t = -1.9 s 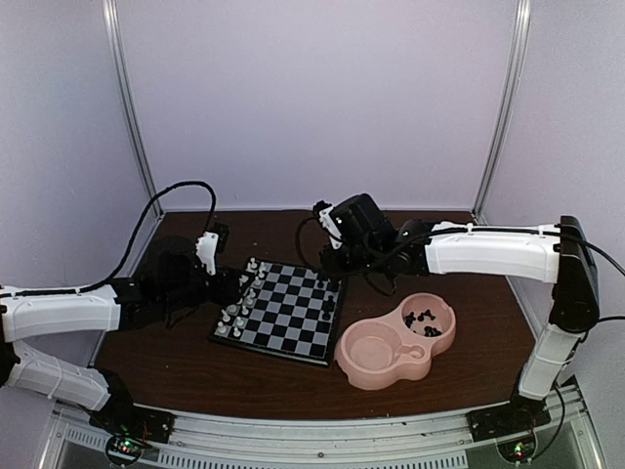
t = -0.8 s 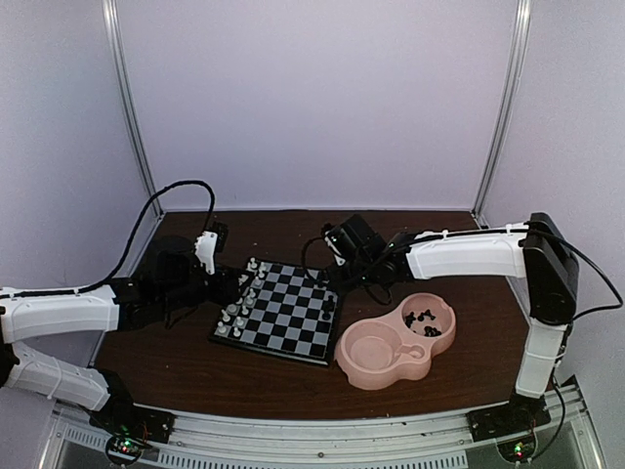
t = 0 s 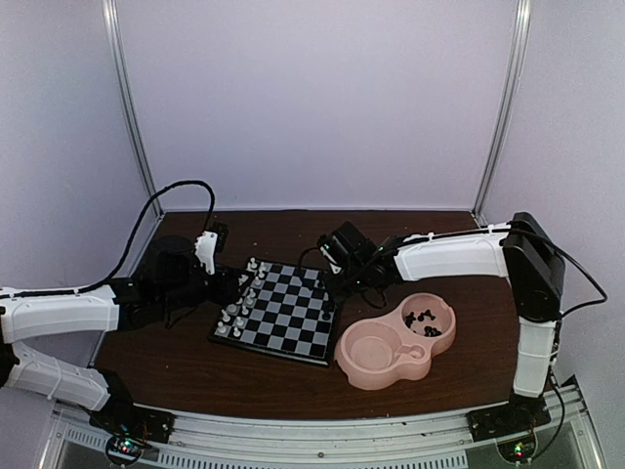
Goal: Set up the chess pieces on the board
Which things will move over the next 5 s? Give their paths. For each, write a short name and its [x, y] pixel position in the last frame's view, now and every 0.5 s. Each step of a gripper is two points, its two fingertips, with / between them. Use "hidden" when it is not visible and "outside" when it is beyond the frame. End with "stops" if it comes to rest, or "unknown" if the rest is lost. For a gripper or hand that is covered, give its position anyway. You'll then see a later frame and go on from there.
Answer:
right gripper: [330, 298]/[332, 292] [329, 299]/[331, 293] [329, 298]/[331, 292] [329, 298]/[331, 292] [329, 298]/[331, 292] [329, 298]/[331, 290] [330, 294]/[333, 284] [350, 284]/[352, 274] [388, 284]/[388, 274] [418, 305]/[417, 295] [416, 311]/[415, 301]

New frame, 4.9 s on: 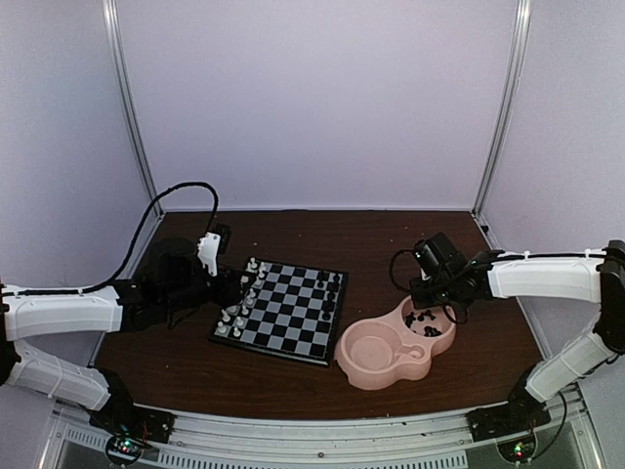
right gripper: [415, 309]/[414, 299] [419, 318]/[418, 309] [423, 327]/[422, 318] [414, 324]/[414, 315] [417, 317]/[416, 310] [422, 315]/[420, 306] [415, 320]/[414, 312] [417, 316]/[417, 310] [422, 312]/[421, 306] [419, 304]/[418, 298] [351, 307]/[351, 301]

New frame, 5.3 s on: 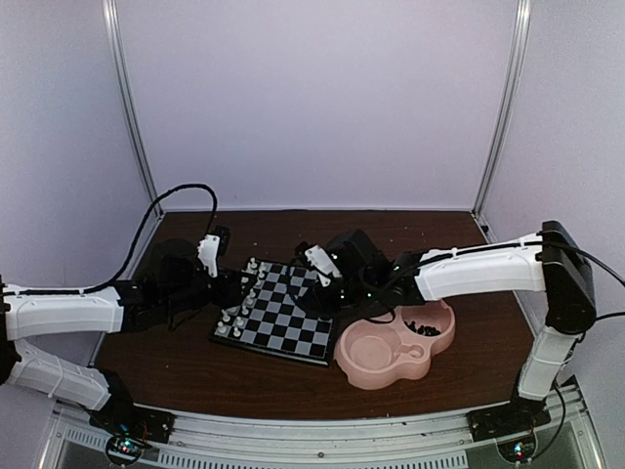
left gripper: [244, 299]/[256, 278] [241, 304]/[251, 284] [242, 305]/[253, 285] [250, 305]/[261, 285] [276, 309]/[286, 290] [289, 324]/[298, 305] [294, 331]/[303, 314] [295, 331]/[302, 319] [296, 330]/[302, 323] [301, 334]/[306, 327] [308, 340]/[312, 333]
right gripper: [301, 310]/[303, 304] [293, 327]/[296, 321] [293, 333]/[297, 324] [321, 319]/[324, 308] [372, 292]/[373, 281] [385, 287]/[385, 277] stops

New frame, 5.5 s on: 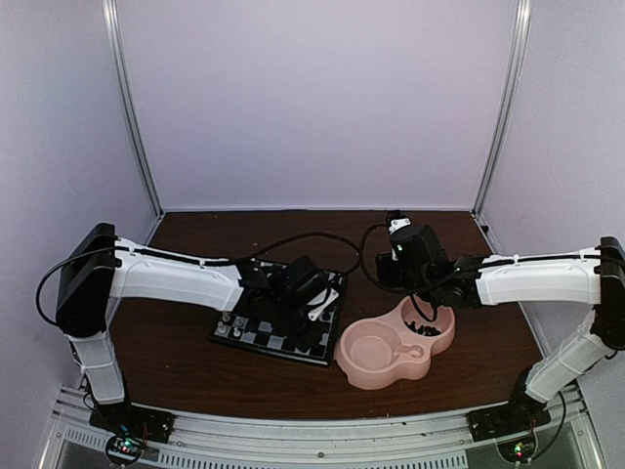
left gripper: [313, 345]/[318, 338] [317, 349]/[321, 342] [317, 350]/[322, 342] [316, 352]/[323, 341] [300, 344]/[311, 325] [281, 334]/[293, 311] [274, 330]/[287, 306] stops
right gripper: [381, 286]/[381, 276] [381, 286]/[381, 276] [381, 286]/[381, 276] [381, 286]/[381, 276] [395, 291]/[394, 280] [412, 300]/[410, 290] [417, 309]/[414, 299] [413, 317]/[411, 308] [413, 321]/[412, 313] stops

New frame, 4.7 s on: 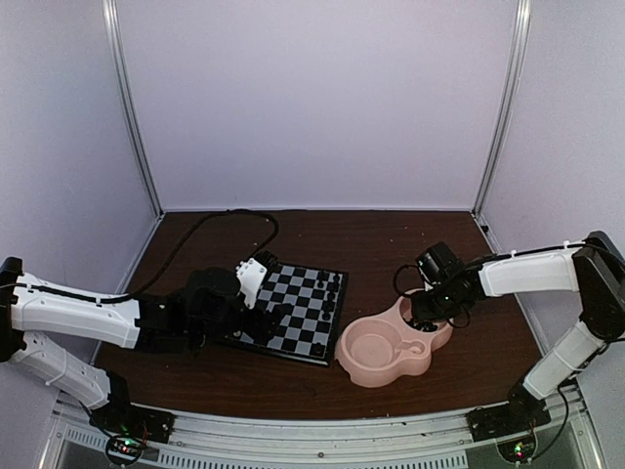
right gripper: [417, 323]/[416, 315] [412, 323]/[412, 315] [411, 320]/[411, 314] [416, 314]/[415, 308] [420, 311]/[418, 303] [417, 316]/[415, 308] [411, 324]/[410, 315] [413, 318]/[412, 312] [420, 312]/[417, 304] [420, 321]/[412, 309] [422, 332]/[413, 321]

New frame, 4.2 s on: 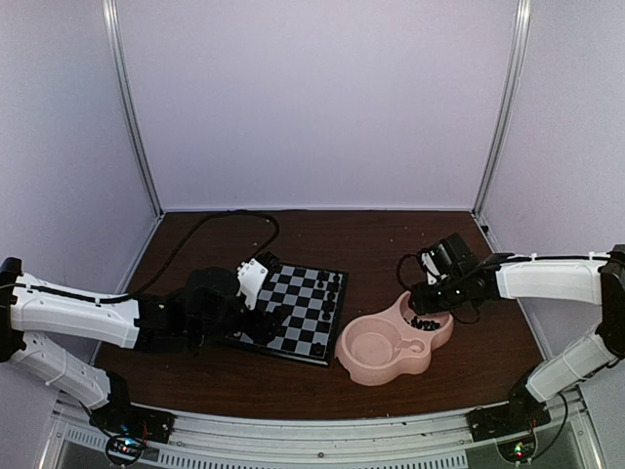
left gripper: [276, 330]/[290, 308] [275, 329]/[289, 306] [274, 327]/[287, 304] [273, 327]/[287, 304] [273, 327]/[287, 304] [273, 325]/[286, 302] [275, 323]/[288, 301] [274, 318]/[288, 299] [249, 303]/[262, 282] [241, 300]/[252, 278] [241, 300]/[252, 278]
right gripper: [419, 314]/[411, 301] [421, 325]/[412, 314] [423, 337]/[413, 326] [422, 330]/[416, 323] [423, 319]/[420, 314] [415, 321]/[412, 316] [391, 330]/[388, 325] [348, 332]/[347, 326] [303, 318]/[303, 312] [292, 325]/[292, 319] [289, 325]/[289, 319]

